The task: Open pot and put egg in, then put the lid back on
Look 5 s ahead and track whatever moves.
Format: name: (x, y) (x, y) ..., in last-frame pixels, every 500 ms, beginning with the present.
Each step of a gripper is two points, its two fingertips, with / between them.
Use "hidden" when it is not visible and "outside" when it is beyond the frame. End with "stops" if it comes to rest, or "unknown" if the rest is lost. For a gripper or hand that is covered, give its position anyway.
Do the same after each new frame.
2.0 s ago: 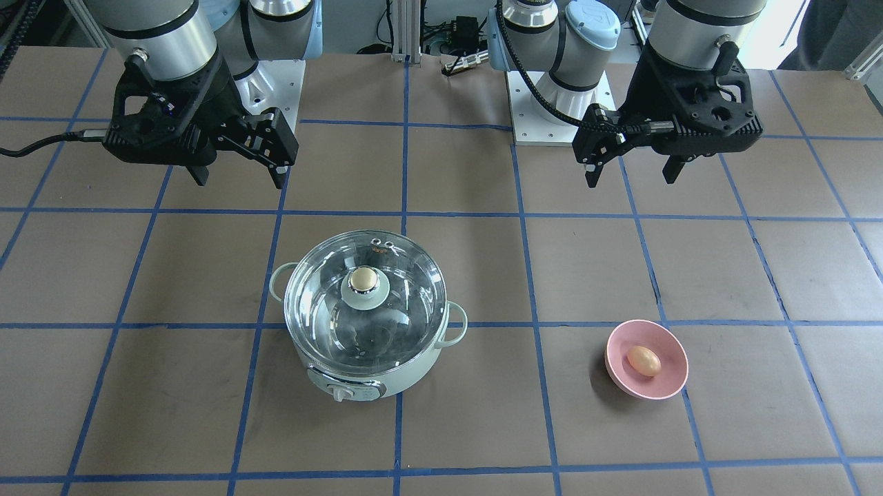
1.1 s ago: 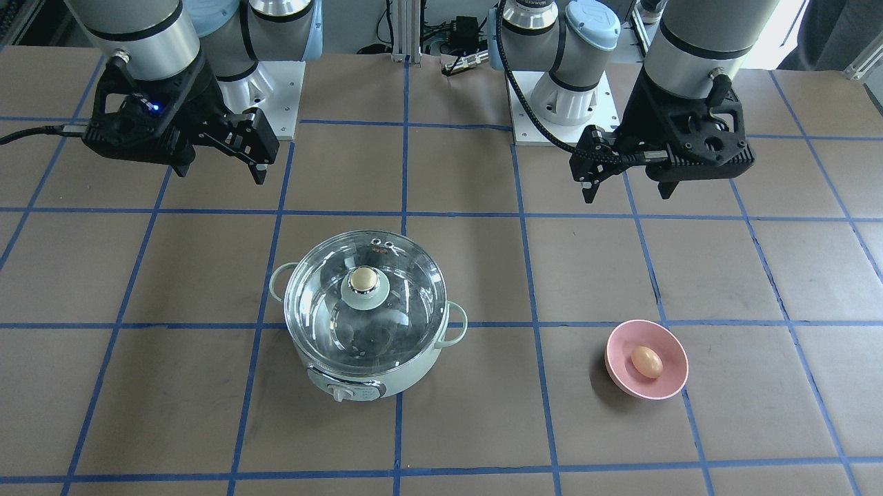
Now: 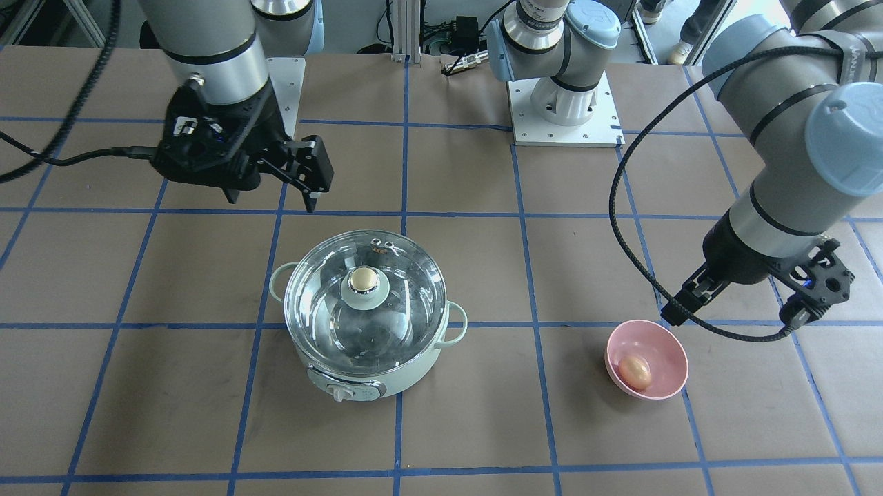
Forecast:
glass pot lid: (366, 299) (366, 299) (366, 299) (366, 299) (366, 299) (366, 299) (366, 299) (364, 296) (360, 288) (276, 264) (188, 239)
brown egg: (635, 372) (639, 370) (644, 367) (648, 365) (643, 360) (645, 364) (646, 368) (646, 371) (644, 372) (642, 353) (640, 334)
robot's left gripper: (707, 279)/(669, 317) (704, 320)/(669, 358) (680, 329)/(647, 366) (670, 329)/(638, 364) (668, 334)/(635, 368) (662, 337)/(632, 368) (657, 344)/(627, 375) (648, 347)/(619, 377) (640, 355)/(622, 373) (644, 356)/(627, 372) (658, 329)/(640, 344)
robot's right gripper: (307, 210)/(236, 201) (387, 246)/(320, 241) (395, 269)/(333, 264) (395, 280)/(335, 275) (394, 288)/(334, 283) (393, 293)/(333, 288) (391, 297)/(335, 292) (380, 299)/(348, 296) (376, 287)/(343, 284) (267, 247)/(230, 243) (158, 225)/(117, 222)

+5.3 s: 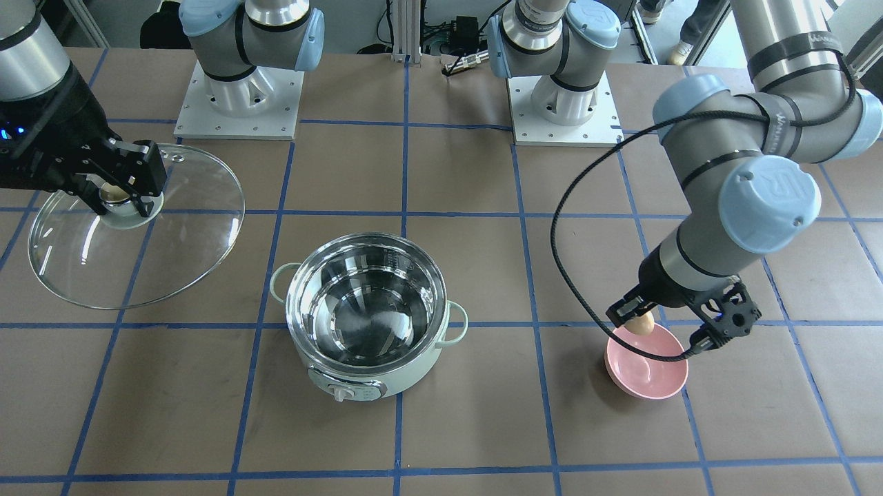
glass pot lid: (137, 225) (126, 223) (118, 221) (114, 220) (107, 217) (97, 211) (97, 211) (98, 212) (145, 228) (213, 250) (281, 273)
brown egg: (639, 322) (521, 294) (432, 273) hidden hidden hidden hidden (367, 316) stops
robot's left gripper: (636, 307)/(615, 321) (537, 287)/(510, 296) (426, 258)/(396, 259) (403, 291)/(375, 290) (390, 300)/(363, 299) (387, 306)/(361, 305) (388, 307)/(361, 305) (400, 285)/(342, 280) (475, 244)/(411, 246) (631, 160)/(563, 173) (671, 164)/(605, 176)
robot's right gripper: (147, 214)/(106, 212) (136, 208)/(93, 205) (132, 210)/(89, 207) (131, 210)/(88, 208) (120, 203)/(76, 200) (113, 198)/(67, 195) (115, 201)/(70, 198) (115, 201)/(70, 198) (121, 200)/(76, 197) (182, 213)/(139, 214) (297, 254)/(258, 260)

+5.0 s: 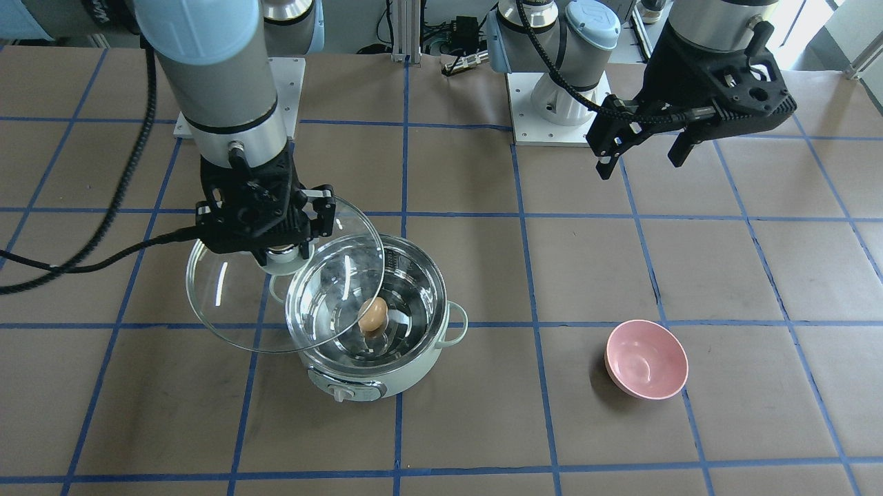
glass pot lid: (286, 274) (332, 287) (358, 295) (362, 297) (365, 299) stops
robot's left gripper: (669, 165)/(603, 177) (648, 170)/(579, 172) (640, 175)/(572, 172) (642, 179)/(574, 175) stops
robot's right gripper: (304, 257)/(265, 263) (362, 285)/(327, 292) (376, 284)/(343, 293) (379, 286)/(347, 295) (380, 289)/(348, 299) (383, 289)/(352, 299) (383, 287)/(352, 297) (384, 291)/(354, 302) stops

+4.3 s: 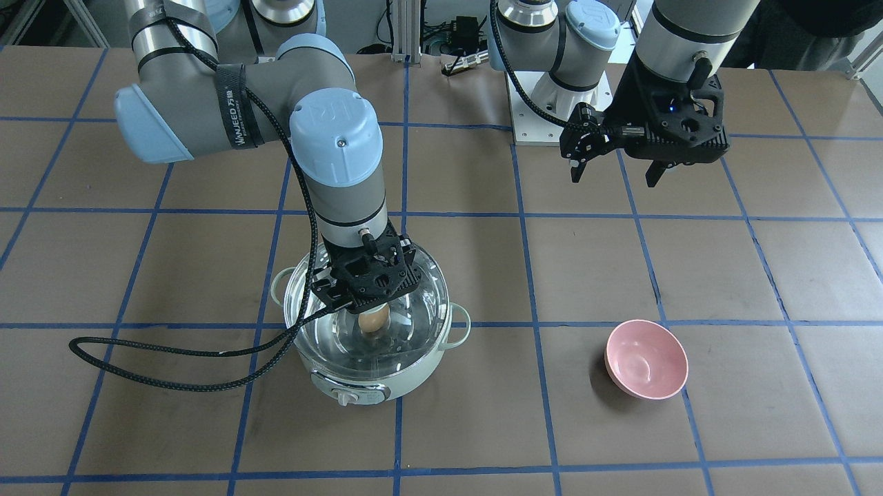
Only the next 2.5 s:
robot's right gripper: (383, 295)/(353, 307) (384, 294)/(354, 306) (389, 278)/(332, 300) (308, 232)/(236, 243) (207, 196)/(125, 192) (216, 169)/(139, 167)

